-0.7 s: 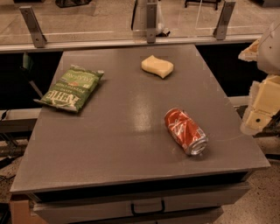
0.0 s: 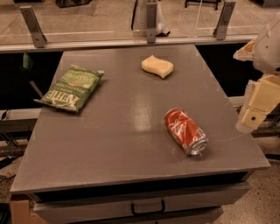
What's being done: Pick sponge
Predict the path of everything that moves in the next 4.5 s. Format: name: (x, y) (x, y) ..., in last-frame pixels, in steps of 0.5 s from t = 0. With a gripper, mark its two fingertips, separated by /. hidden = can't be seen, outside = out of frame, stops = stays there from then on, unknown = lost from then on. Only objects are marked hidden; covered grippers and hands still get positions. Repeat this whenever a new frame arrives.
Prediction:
yellow sponge: (157, 67) (157, 67) (157, 67) (157, 67) (157, 67) (157, 67) (157, 67) (157, 67) (155, 63) (152, 60)
robot gripper: (242, 129)/(234, 56) (209, 108)/(211, 49) (175, 87)/(188, 42) (171, 86)/(184, 41) (160, 82)/(175, 41) (149, 81)/(166, 44) (147, 82)/(165, 49) (150, 82)/(166, 55) (152, 74)/(163, 56) (153, 67)/(160, 55)

